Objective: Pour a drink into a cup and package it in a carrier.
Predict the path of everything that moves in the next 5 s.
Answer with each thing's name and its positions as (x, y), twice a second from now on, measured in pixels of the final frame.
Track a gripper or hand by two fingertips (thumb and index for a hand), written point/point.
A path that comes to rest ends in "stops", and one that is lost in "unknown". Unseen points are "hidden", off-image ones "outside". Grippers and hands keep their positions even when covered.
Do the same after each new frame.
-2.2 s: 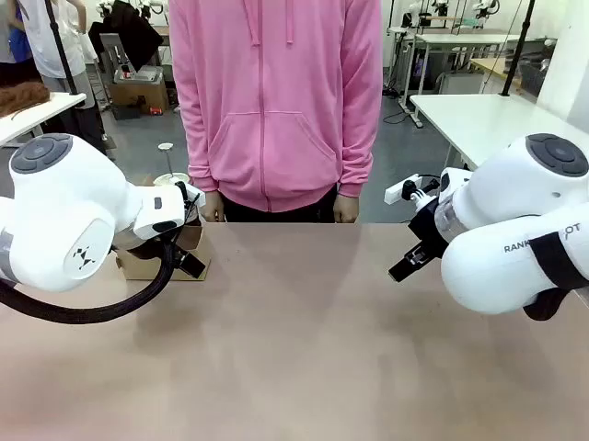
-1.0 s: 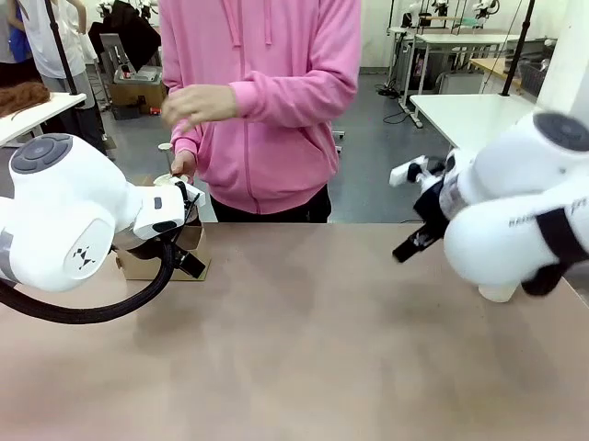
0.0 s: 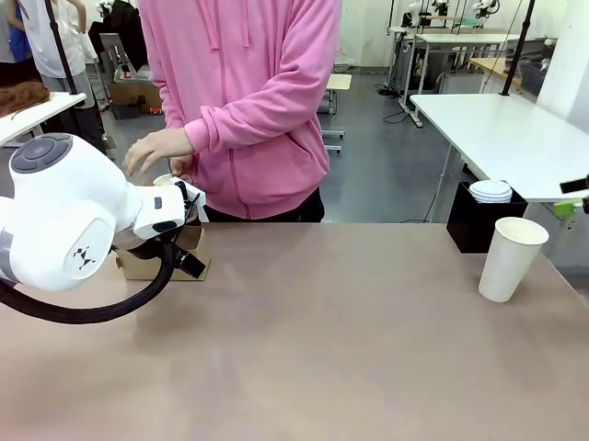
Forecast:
white paper cup: (510, 259) (510, 259) (510, 259) (510, 259) (510, 259) (509, 259) (508, 258) (507, 258) (508, 254) (463, 219) (395, 184)
glass French press: (177, 202) (177, 202) (177, 202) (177, 202) (177, 202) (177, 202) (177, 202) (177, 202) (184, 199) (208, 166) (225, 131)
hand on the left: (175, 166)/(178, 176) (177, 170)/(179, 179) (178, 174)/(181, 181) outside outside outside outside outside outside (204, 136)/(202, 149) (215, 93)/(209, 105)
hand on the right: (143, 172)/(126, 173) (142, 163)/(127, 175) (142, 153)/(128, 178) (141, 154)/(130, 178) (141, 156)/(133, 178) (141, 158)/(137, 177) (142, 158)/(140, 177) (143, 161)/(142, 177) (153, 164)/(147, 173) (193, 131)/(178, 133) (220, 88)/(204, 87)
robot's right gripper: (560, 187)/(551, 205) (558, 199)/(552, 217) (576, 209)/(570, 226) (557, 238)/(555, 258) (536, 253)/(536, 272) (523, 248)/(519, 265) (504, 248)/(498, 264) (495, 248)/(489, 263) (494, 248)/(488, 261) (477, 203)/(471, 215) (381, 176)/(369, 180)

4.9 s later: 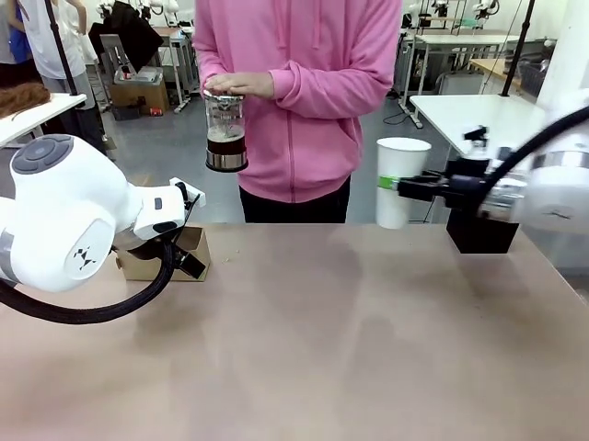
white paper cup: (400, 181) (372, 196) (372, 198) stops
glass French press: (225, 130) (223, 132) (267, 136) (309, 141) (332, 147) (337, 145) (340, 143) (344, 143) (343, 147) (320, 155) (270, 169)
hand on the left: (217, 92)/(211, 104) (208, 98)/(203, 112) (252, 100)/(249, 116) (296, 103)/(294, 120) (331, 108)/(328, 122) (348, 106)/(343, 121) (357, 104)/(353, 120) (365, 103)/(360, 120) (361, 105)/(353, 122) (320, 113)/(313, 132) (260, 130)/(260, 150)
hand on the right: (221, 88)/(205, 87) (216, 87)/(202, 88) (261, 86)/(261, 92) (306, 88)/(319, 99) (340, 102)/(359, 117) (354, 110)/(376, 128) (360, 112)/(382, 133) (366, 116)/(388, 136) (360, 112)/(382, 131) (323, 104)/(337, 119) (266, 117)/(263, 128)
robot's right gripper: (394, 176)/(383, 181) (365, 190)/(352, 195) stops

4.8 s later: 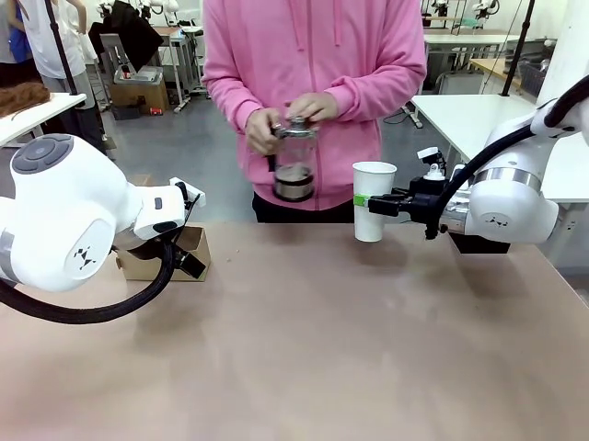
glass French press: (294, 160) (234, 182) (175, 205) stops
white plastic lid: hidden hidden hidden hidden hidden hidden (482, 127) (375, 164) (375, 168) stops
hand on the left: (278, 119)/(279, 142) (232, 146)/(232, 163) (186, 172)/(185, 183) (216, 201)/(213, 209) (248, 218)/(244, 225) (318, 205)/(322, 211) (347, 190)/(342, 221) (353, 181)/(358, 238) (353, 184)/(359, 243) (354, 183)/(353, 240) (346, 182)/(353, 231)
hand on the right: (289, 105)/(289, 117) (232, 136)/(224, 144) (175, 166)/(159, 171) (290, 173)/(288, 181) (392, 175)/(403, 182) (469, 163)/(480, 180) (464, 120)/(499, 128) (363, 149)/(369, 166) (355, 159)/(365, 171) (354, 162)/(364, 176) (371, 142)/(387, 155)

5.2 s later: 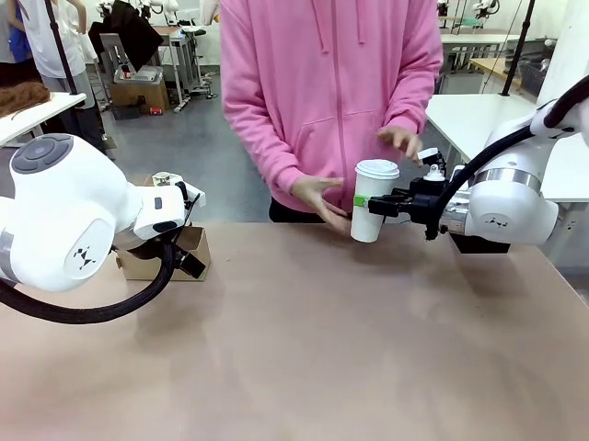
white paper cup: (373, 202) (373, 202) (376, 200) (420, 141) (433, 108) (436, 86) (439, 68) stops
glass French press: (174, 206) (174, 206) (174, 206) (175, 205) (238, 184) (318, 158) (394, 132) (451, 103) (482, 89) (494, 90) (493, 93)
white plastic lid: (377, 169) (377, 169) (381, 167) (428, 101) (443, 63) (447, 37) (451, 16) stops
hand on the left: (342, 182)/(353, 227) (269, 213)/(266, 225) (192, 180)/(182, 184) (180, 171)/(169, 174) (237, 157)/(230, 163) (308, 139)/(304, 148) (377, 117)/(376, 130) (433, 89)/(433, 102) (470, 81)/(469, 93) (488, 81)/(485, 93) (486, 84)/(482, 96)
hand on the right: (378, 134)/(396, 146) (378, 170)/(386, 179) (383, 180)/(389, 189) (380, 211)/(387, 217) outside outside outside outside outside outside outside
robot's left gripper: (201, 276)/(171, 256) (201, 276)/(171, 256) (201, 276)/(171, 256) (202, 276)/(171, 256) (202, 276)/(171, 256) (202, 276)/(171, 256) (202, 276)/(171, 256) (202, 273)/(171, 253) (189, 220)/(151, 204) (172, 164)/(128, 158) (170, 172)/(127, 170)
robot's right gripper: (365, 195)/(353, 200) (365, 195)/(353, 200) (366, 196)/(353, 200) (405, 145)/(394, 149) (431, 65)/(420, 65) (426, 63)/(415, 63) stops

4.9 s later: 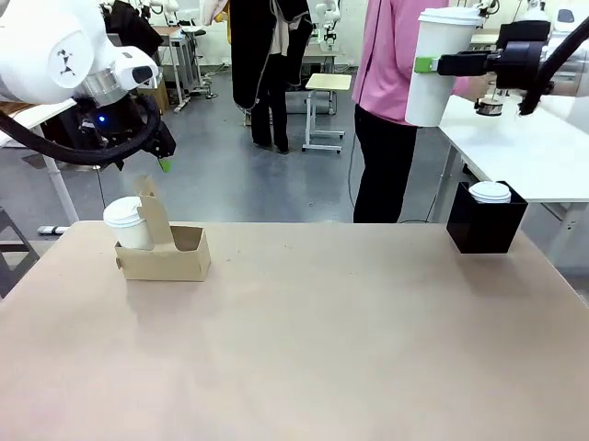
white paper cup: (439, 68) (439, 68) (439, 68) (439, 68) (439, 68) (439, 68) (439, 68) (439, 68) (439, 68) (438, 69) (428, 82)
glass French press: (491, 92) (504, 100) (510, 104) stops
white plastic lid: (451, 16) (451, 16) (451, 16) (451, 16) (451, 16) (451, 16) (451, 16) (451, 16) (451, 16) (450, 17) (439, 31)
cardboard cup carrier: (163, 246) (163, 246) (163, 246) (165, 246) (171, 241) (194, 238) (258, 267) (297, 299) (302, 305) stops
white lidded paper cup: (133, 232) (133, 232) (133, 232) (134, 232) (140, 228) (162, 225) (226, 253) (268, 285) (272, 291) stops
hand on the left: (482, 82)/(480, 95) (499, 91)/(494, 102) (507, 96)/(500, 108) (510, 100)/(504, 112) (445, 118)/(441, 126) (364, 127)/(360, 134) (338, 123)/(334, 130) outside outside outside (271, 161)/(267, 168)
hand on the right: outside outside outside outside outside (399, 121)/(401, 127) (392, 126)/(396, 132) (358, 131)/(361, 136) (353, 136)/(356, 142) (356, 155)/(359, 161) (364, 166)/(367, 173)
robot's left gripper: (168, 169)/(125, 166) (168, 183)/(135, 182) (162, 192)/(144, 192) (158, 193)/(157, 193) (158, 193)/(157, 193) (178, 174)/(177, 174) (253, 201)/(252, 202) (299, 238)/(298, 238) (310, 249)/(309, 249) (327, 245)/(294, 246) (335, 231)/(288, 232)
robot's right gripper: (427, 64)/(415, 63) (427, 64)/(415, 63) (427, 64)/(415, 63) (427, 64)/(415, 63) (427, 64)/(415, 63) (427, 63)/(415, 63) (427, 63)/(416, 63) (427, 63)/(416, 63) (427, 63)/(416, 63) (427, 63)/(416, 63) (415, 80)/(406, 81)

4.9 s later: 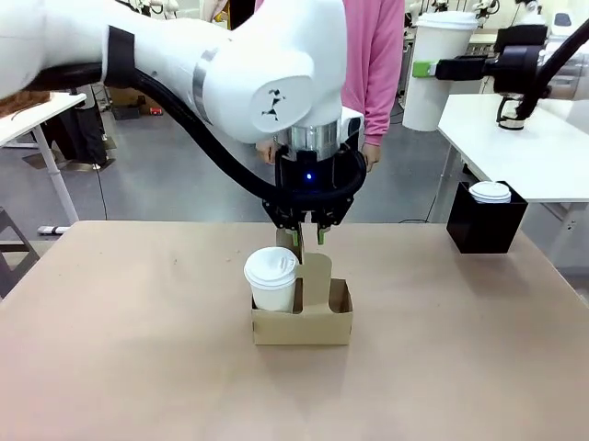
white paper cup: (435, 73) (397, 121) (378, 143) (360, 166) (343, 190) (334, 210) (335, 234) (333, 259) (336, 270) (334, 279) (332, 288)
white plastic lid: (447, 20) (406, 76) (385, 102) (366, 126) (351, 149) (341, 171) (340, 193) (336, 220) (338, 233) (335, 246) (333, 260)
hand on the left: (273, 158)/(270, 164) (263, 175)/(259, 181) (253, 188)/(249, 194) (249, 200)/(245, 207) (256, 212)/(251, 219) (260, 221)/(254, 229) (256, 223)/(251, 230) (266, 218)/(260, 226) (268, 218)/(261, 225) stops
hand on the right: (364, 165)/(368, 172) (360, 170)/(361, 176) outside outside outside outside outside outside (388, 3)/(397, 0) outside outside
robot's left gripper: (324, 241)/(298, 241) (301, 207)/(255, 205) (259, 207)/(222, 192) (256, 210)/(221, 195) (204, 209)/(187, 196) (165, 227)/(163, 211) (145, 241)/(153, 225) stops
robot's right gripper: (422, 70)/(412, 70) (377, 115)/(379, 126) (342, 151)/(347, 170) (346, 151)/(352, 169) (320, 178)/(334, 197) (310, 203)/(329, 223) (309, 227)/(331, 247) (307, 250)/(328, 270) (309, 264)/(332, 284) (309, 275)/(330, 296) (309, 281)/(331, 304)

